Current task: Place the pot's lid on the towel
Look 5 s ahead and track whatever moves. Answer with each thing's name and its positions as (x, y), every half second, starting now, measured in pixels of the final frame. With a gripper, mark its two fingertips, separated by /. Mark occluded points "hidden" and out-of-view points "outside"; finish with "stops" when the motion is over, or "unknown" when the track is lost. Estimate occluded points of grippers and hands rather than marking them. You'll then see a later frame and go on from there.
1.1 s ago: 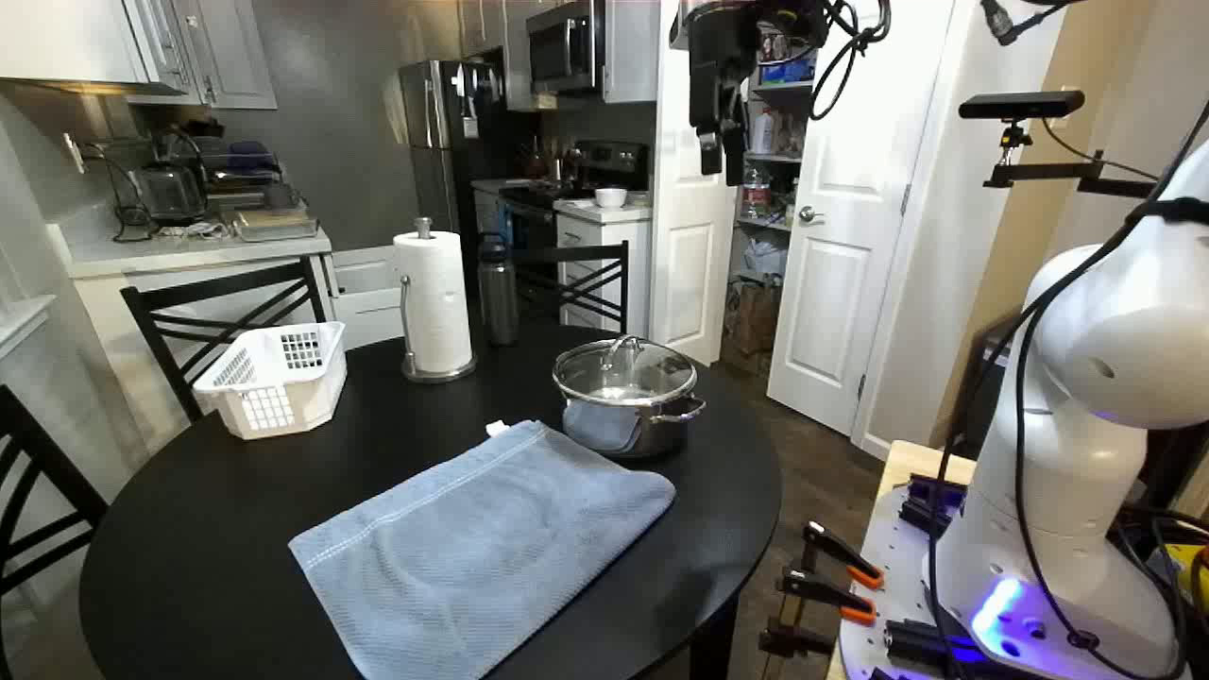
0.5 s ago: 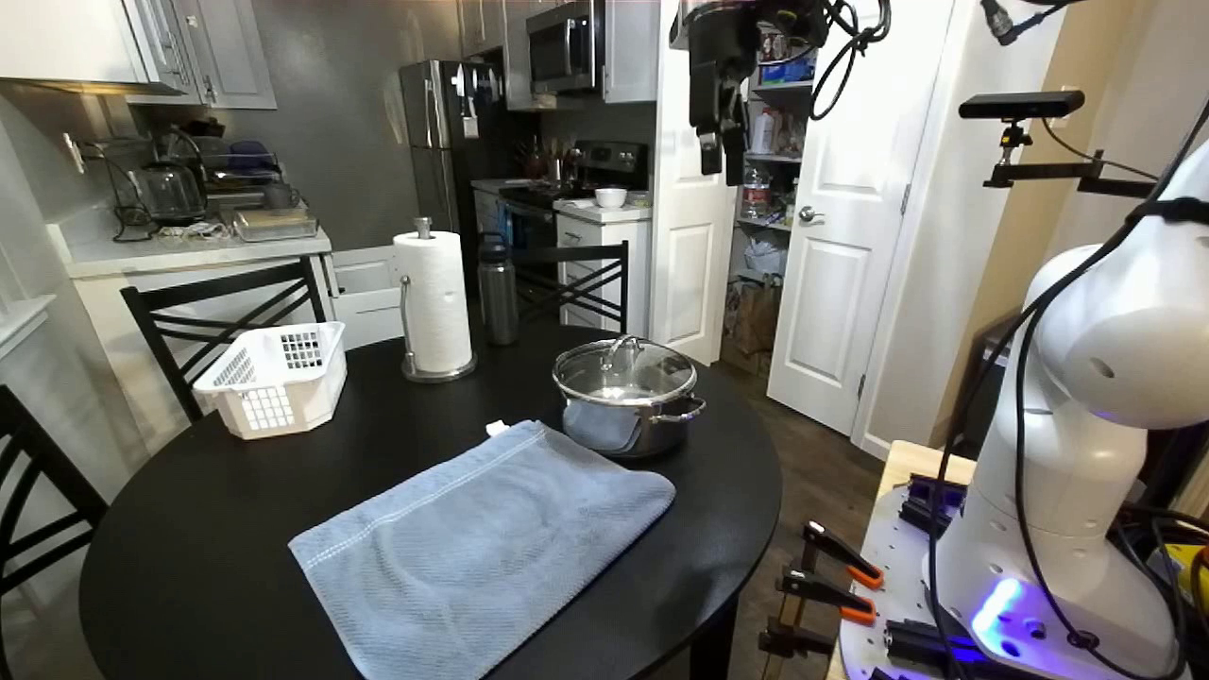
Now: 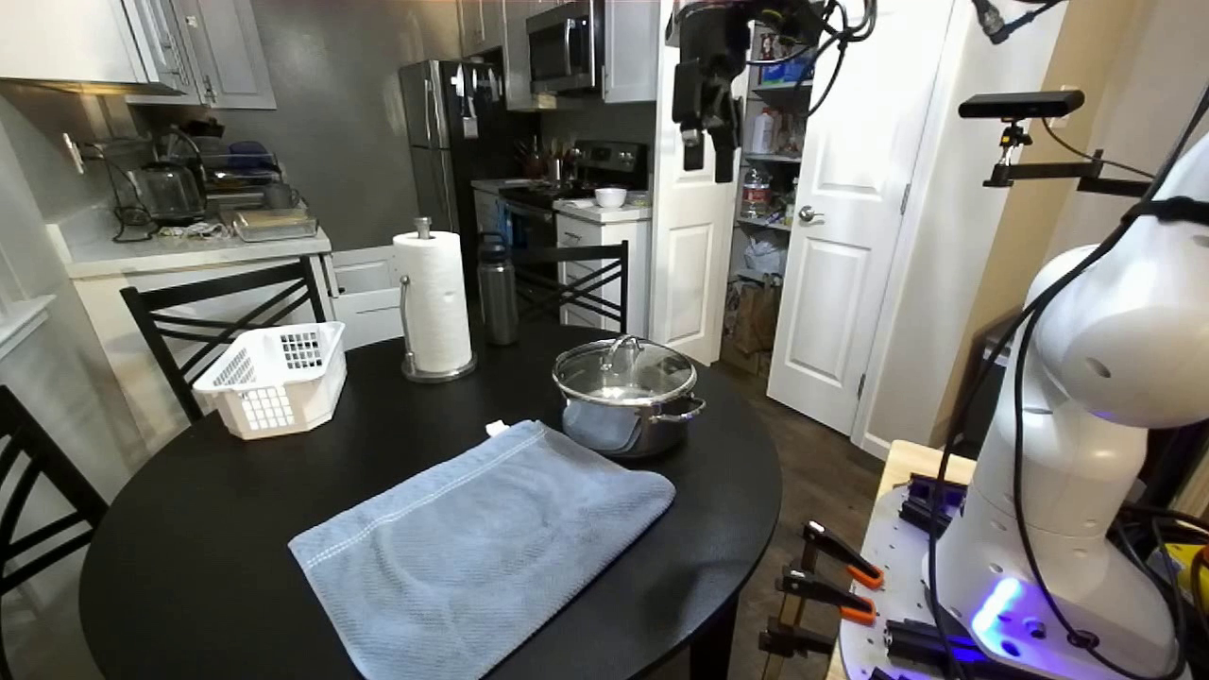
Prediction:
gripper: (723, 182)/(693, 172) (621, 212)/(571, 200) (608, 246)/(555, 234) (607, 245)/(554, 234) (611, 261)/(558, 249) (623, 294)/(576, 282) (633, 341)/(592, 328) (639, 346)/(598, 334) (651, 342)/(609, 332) (651, 348)/(619, 342) (636, 347)/(625, 345)

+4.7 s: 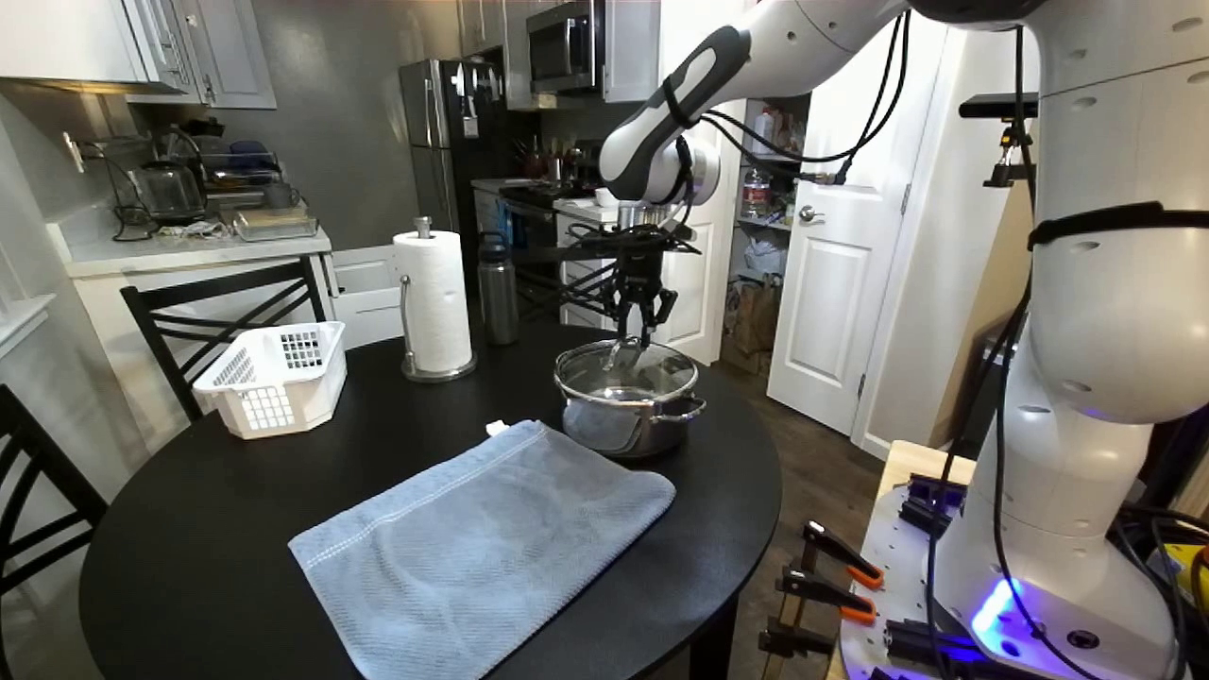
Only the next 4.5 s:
glass pot lid: (627, 370) (628, 371) (612, 361) (583, 358) (516, 388) (509, 427) (506, 452) (494, 476) (482, 502) (476, 516)
gripper: (645, 347)/(623, 344) (634, 347)/(625, 346) (634, 337)/(625, 335) (593, 319)/(583, 318) (516, 350)/(504, 351) (515, 391)/(505, 394) (501, 418)/(490, 422) (495, 425)/(485, 429) (479, 426)/(466, 430) (485, 405)/(446, 414)

